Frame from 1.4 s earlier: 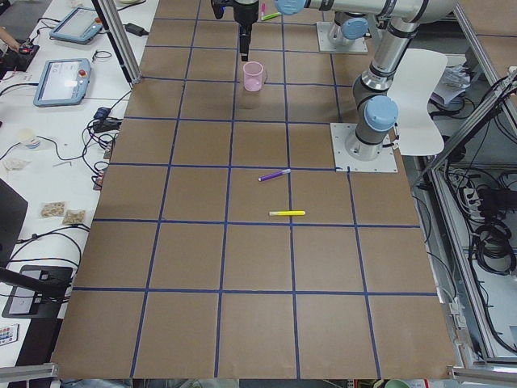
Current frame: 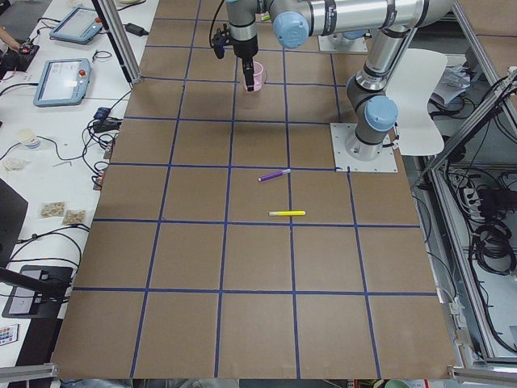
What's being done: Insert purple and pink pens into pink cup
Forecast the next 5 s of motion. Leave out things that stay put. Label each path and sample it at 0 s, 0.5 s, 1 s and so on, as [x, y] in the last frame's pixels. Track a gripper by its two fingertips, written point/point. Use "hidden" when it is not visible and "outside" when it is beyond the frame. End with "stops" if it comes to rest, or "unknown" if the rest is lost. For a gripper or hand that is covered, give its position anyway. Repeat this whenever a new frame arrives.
purple pen: [274, 175] [274, 175] [274, 175] [274, 175] [274, 175] [274, 175] [274, 175] [274, 175] [273, 173] [270, 168] [268, 160]
robot's left gripper: [251, 90]/[250, 73] [259, 142]/[252, 124] [262, 170]/[256, 151] [267, 183]/[260, 165] [268, 189]/[262, 171] [268, 187]/[263, 172] [268, 188]/[263, 172] [267, 186]/[263, 174] [266, 182]/[264, 177] [262, 178]/[261, 173] [258, 168]/[257, 164]
robot's right gripper: outside outside outside outside outside outside [267, 3]/[252, 2] [270, 5]/[256, 5] [271, 7]/[257, 7] [266, 8]/[261, 8] outside

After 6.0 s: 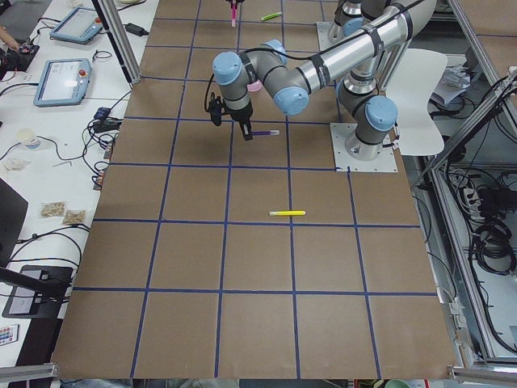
purple pen: [263, 133] [261, 121] [260, 113] [259, 113] [258, 113] [258, 113] [255, 107] [251, 95] [249, 79] [249, 60] [248, 53]
pink pen: [233, 15] hidden hidden hidden [252, 64] [254, 68] stops
robot's left gripper: [250, 137]/[249, 132] [247, 118]/[247, 114] [247, 116]/[246, 112] [247, 117]/[246, 112] [246, 117]/[245, 112] [244, 117]/[244, 112] [244, 117]/[244, 112] [240, 103]/[239, 99] [228, 71]/[228, 67] [234, 45]/[234, 41] [237, 49]/[237, 45]
robot's right gripper: [236, 10]/[232, 10] [246, 30]/[242, 29] [253, 41]/[250, 41] [255, 45]/[252, 44] [254, 47]/[250, 47] [254, 50]/[250, 49] [259, 48]/[243, 46] [245, 25]/[228, 15] [239, 2]/outside outside outside

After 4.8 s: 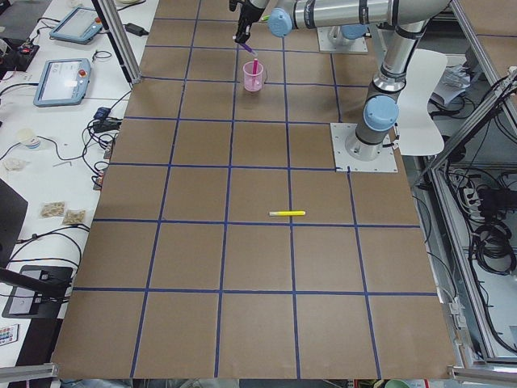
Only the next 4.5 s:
purple pen: [249, 49] [248, 58] [249, 63] [252, 68] [252, 71] [251, 73] stops
robot's left gripper: [237, 45]/[237, 42] [236, 53]/[235, 50] [239, 58]/[239, 54] [241, 62]/[241, 59] [242, 66]/[242, 60] [242, 64]/[241, 49] [238, 56]/[239, 42] [238, 60]/[241, 45] stops

